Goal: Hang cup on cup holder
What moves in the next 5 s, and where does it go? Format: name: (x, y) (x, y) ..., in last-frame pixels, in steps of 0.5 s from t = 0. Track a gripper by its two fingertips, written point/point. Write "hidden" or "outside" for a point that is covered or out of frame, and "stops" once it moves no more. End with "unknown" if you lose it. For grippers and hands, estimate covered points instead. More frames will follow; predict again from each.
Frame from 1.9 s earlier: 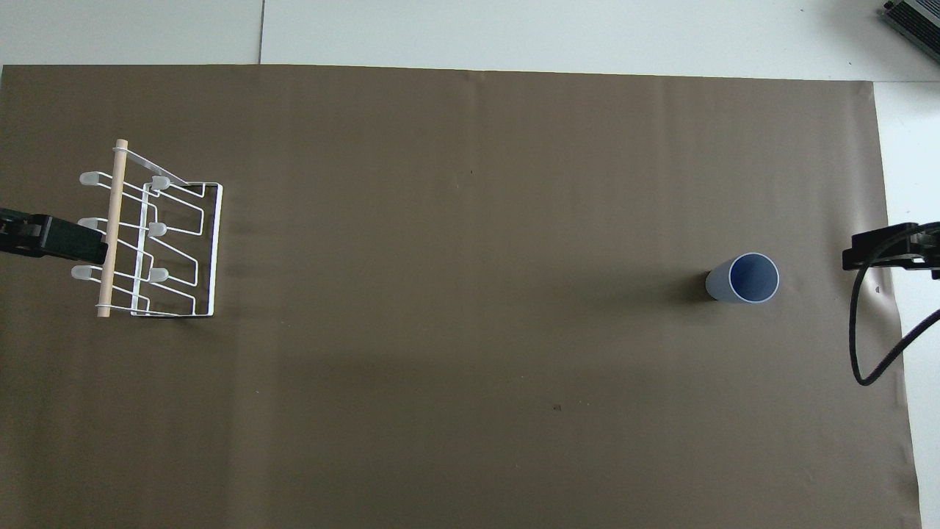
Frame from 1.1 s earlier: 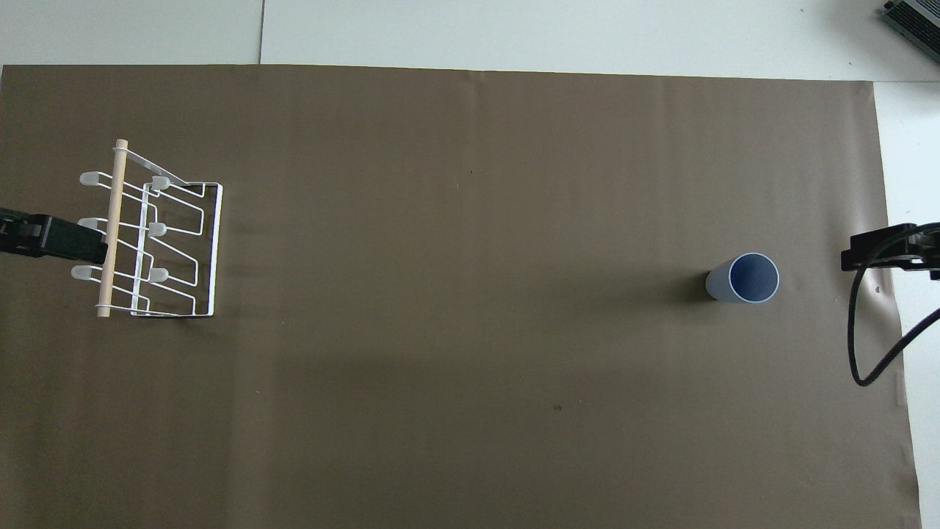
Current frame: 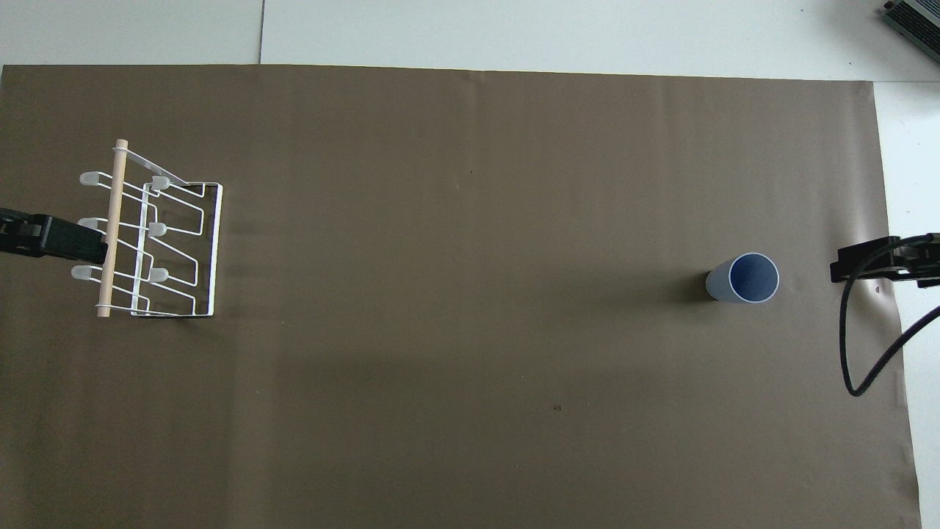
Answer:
blue cup: (743, 278) (743, 278) (743, 278) (743, 278) (743, 278) (743, 278) (743, 277) (742, 272) (728, 257) (706, 246) (669, 245)
robot's right gripper: (916, 279)/(836, 274) (891, 271)/(817, 269) (851, 256)/(788, 259) (806, 259)/(751, 264) (792, 269)/(741, 275) (785, 269)/(744, 275) (763, 272)/(758, 273) (764, 260)/(762, 261) (748, 244)/(746, 245) (714, 244)/(711, 244) (667, 242)/(665, 242)

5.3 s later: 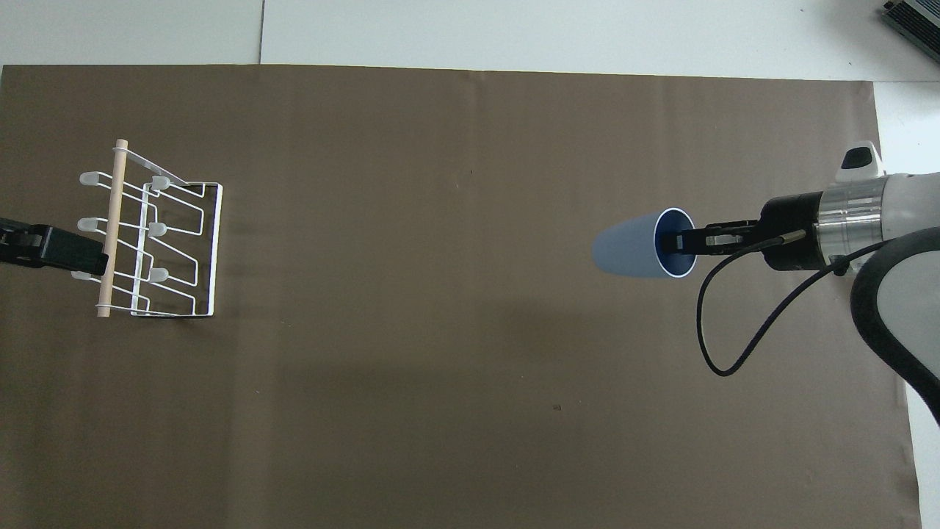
blue cup: (646, 244) (613, 256) (589, 271) (565, 286) (553, 303) (546, 317) (543, 324) (535, 327) (533, 329) (533, 322) (532, 317)
robot's left gripper: (108, 243)/(17, 248) (201, 193)/(137, 248) (299, 157)/(274, 249) (389, 185)/(388, 284) (451, 234)/(461, 323) (467, 263)/(478, 352) (471, 280)/(480, 368) (477, 312)/(484, 407) (475, 310)/(488, 405) (479, 290)/(499, 384) (490, 292)/(512, 381)
robot's right gripper: (648, 244)/(646, 244) (622, 259)/(620, 258) (602, 274)/(601, 273) (575, 295)/(575, 294) (563, 306)/(562, 305) (561, 323)/(561, 322) (559, 331)/(559, 330) (551, 332)/(550, 331) (550, 332)/(549, 331) (551, 323)/(550, 322) (551, 322)/(550, 321)

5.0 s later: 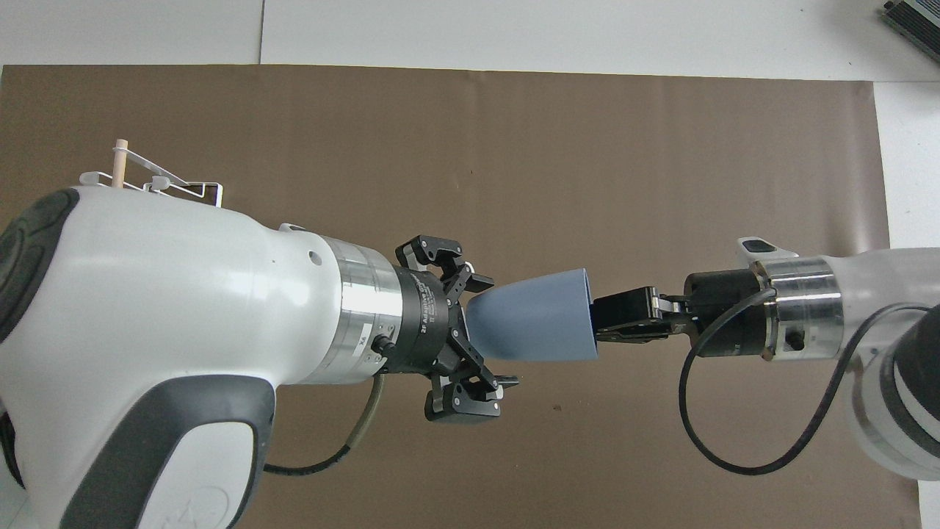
blue cup: (532, 317) (532, 317) (532, 317) (528, 306) (521, 296) (509, 289) (496, 286) (457, 284) (379, 279) (328, 268) (271, 256)
robot's left gripper: (490, 292)/(512, 381) (490, 291)/(513, 380) (495, 292)/(515, 359) (494, 291)/(515, 357) (481, 275)/(505, 340) (467, 268)/(489, 332) (442, 262)/(458, 327) (392, 254)/(395, 319) (353, 239)/(349, 303) (305, 225)/(290, 284) (241, 207)/(218, 262)
robot's right gripper: (551, 322)/(550, 321) (551, 322)/(550, 321) (552, 321)/(551, 320) (552, 319)/(552, 318) (566, 315)/(564, 305) (609, 312)/(612, 302) (694, 323)/(683, 312) (762, 301)/(725, 292) (817, 265)/(756, 271) (853, 219)/(783, 231) outside/(865, 239)

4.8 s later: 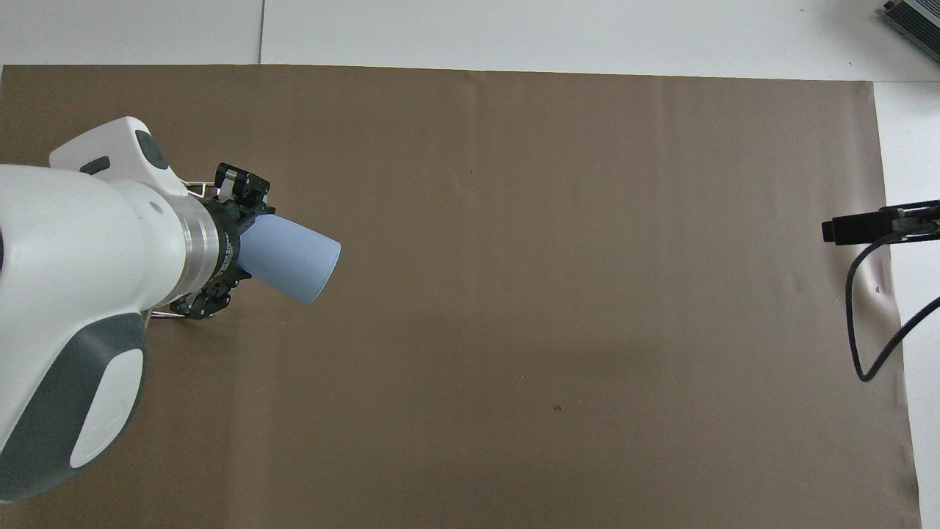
blue cup: (288, 256) (240, 256) (171, 231) (146, 209) (115, 177) (106, 168) hidden hidden hidden hidden hidden
robot's left gripper: (262, 210)/(243, 266) (206, 209)/(179, 260) (129, 178)/(100, 230) (99, 156)/(77, 208) (107, 140)/(86, 193) (107, 142)/(95, 193) (114, 127)/(104, 177) (123, 135)/(117, 184) (142, 164)/(136, 210) (143, 162)/(137, 213) (137, 145)/(128, 207)
robot's right gripper: (907, 223)/(830, 231) outside/(881, 246) outside/(880, 259) outside/(873, 265) outside/(867, 266) outside/(865, 268) outside/(863, 268) outside/(884, 273) outside/(862, 264) (919, 274)/(841, 269) outside/(857, 274)

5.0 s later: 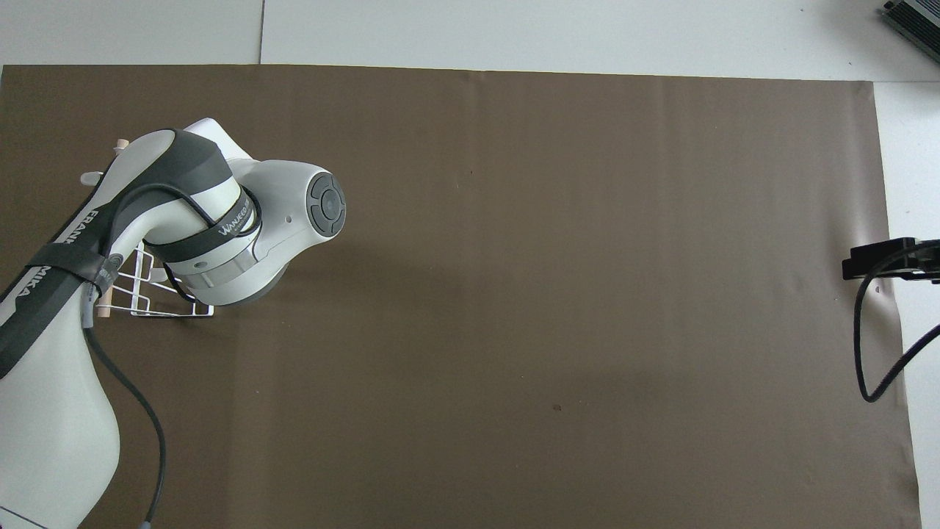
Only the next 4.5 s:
robot's left gripper: (136, 144)/(128, 205) (139, 148)/(112, 213) (146, 180)/(93, 243) (154, 224)/(71, 273) (176, 237)/(87, 262) (181, 259)/(90, 266) (111, 277)/(18, 271) (81, 272)/outside (104, 272)/(16, 259) (109, 267)/(22, 254)
robot's right gripper: (938, 279)/(855, 275) (917, 266)/(836, 264) (930, 271)/(848, 267) (934, 273)/(852, 269) (939, 278)/(857, 272) outside/(868, 274) stops

